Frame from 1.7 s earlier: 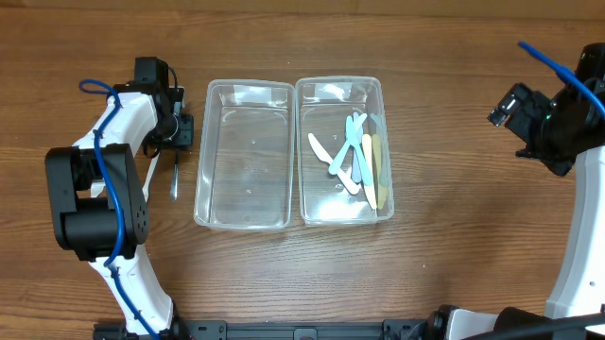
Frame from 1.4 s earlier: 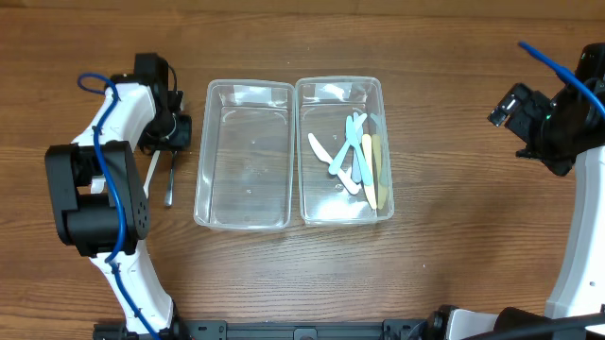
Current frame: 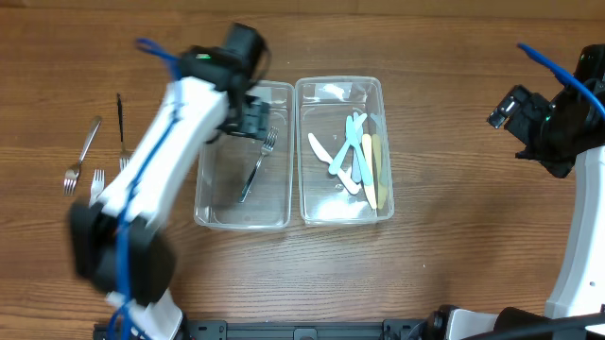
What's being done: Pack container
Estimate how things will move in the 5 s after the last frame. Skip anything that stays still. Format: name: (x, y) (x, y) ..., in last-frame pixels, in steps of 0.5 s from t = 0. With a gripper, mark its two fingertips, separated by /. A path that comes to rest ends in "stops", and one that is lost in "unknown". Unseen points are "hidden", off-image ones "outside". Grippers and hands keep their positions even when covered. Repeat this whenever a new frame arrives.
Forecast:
white plastic fork: hidden (147, 182) (147, 182) (147, 182) (150, 183) (153, 167) (190, 127) (249, 149) (249, 153) (248, 157) (248, 160)
robot's left gripper: (208, 123)/(254, 129) (86, 159)/(142, 143) (123, 183)/(169, 175) (136, 191)/(177, 186) (147, 189)/(162, 188) (155, 190)/(156, 190) (202, 113)/(202, 113) (245, 152)/(257, 155) (155, 100)/(211, 101) (72, 150)/(119, 132) (111, 156)/(153, 145)

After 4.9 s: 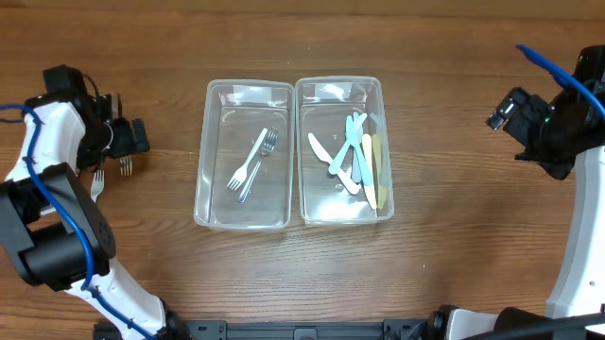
dark-handled metal fork: (123, 136) (126, 135) (134, 134) hidden hidden hidden (258, 158) stops
robot's left gripper: (106, 158)/(148, 146) (122, 163)/(163, 154) (131, 162)/(155, 157) (138, 159)/(147, 157) (142, 158)/(142, 157) (170, 114)/(171, 114) (246, 162)/(246, 162) (207, 138)/(257, 148) (38, 166)/(99, 142) (76, 190)/(118, 168) (85, 203)/(126, 183)

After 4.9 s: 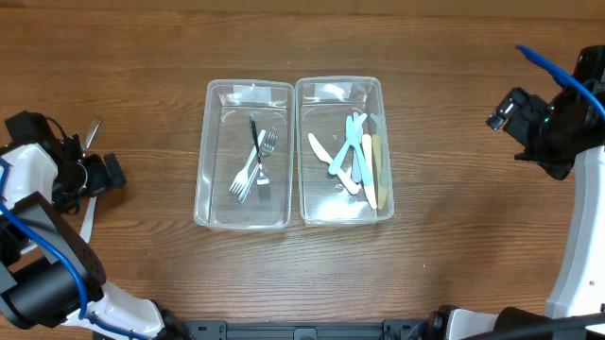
pale blue plastic fork: (92, 207) (92, 207) (96, 205) (103, 202) (120, 167) (139, 125) hidden (255, 159) stops
robot's left gripper: (83, 200)/(124, 179) (84, 208)/(123, 191) (99, 200)/(109, 195) (105, 198)/(108, 196) (112, 196)/(114, 195) (142, 126)/(142, 126) (261, 143)/(261, 143) (205, 85)/(255, 97) (21, 122)/(74, 110) (70, 176)/(113, 165) (76, 176)/(106, 169)

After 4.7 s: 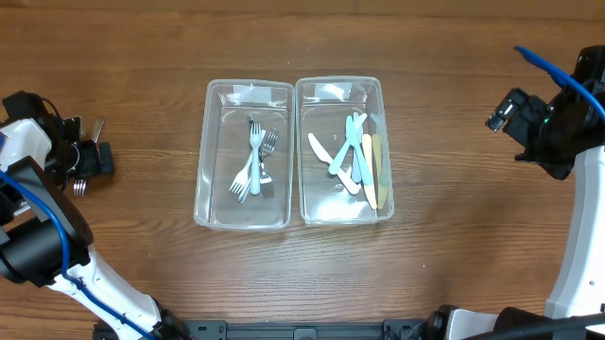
silver metal fork: (89, 158) (89, 158) (90, 158) (146, 103) (212, 117) (265, 145) stops
robot's left gripper: (70, 179)/(113, 169) (84, 174)/(98, 171) (87, 173)/(95, 171) (113, 115)/(123, 115) (241, 133)/(250, 135) (229, 135)/(271, 147) (170, 34)/(227, 42) (109, 101)/(177, 100) (91, 205)/(155, 194) (96, 229)/(157, 221) (95, 230)/(157, 221)
robot's right gripper: (493, 120)/(537, 153) (493, 120)/(537, 153) (493, 120)/(538, 152) (495, 113)/(540, 146) (476, 115)/(520, 143) (452, 110)/(499, 132) (420, 41)/(470, 52) (442, 123)/(496, 136) (438, 220)/(491, 227) (443, 221)/(496, 230) (446, 177)/(496, 182)

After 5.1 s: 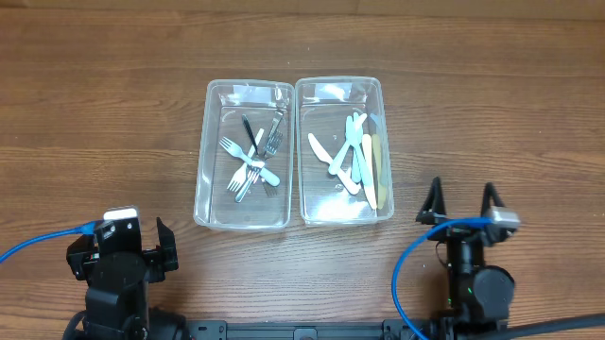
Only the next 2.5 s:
robot's left gripper: (95, 229)/(157, 221) (95, 230)/(157, 221) (97, 231)/(158, 222) (142, 180)/(198, 185) (154, 185)/(206, 192) (154, 185)/(207, 192)

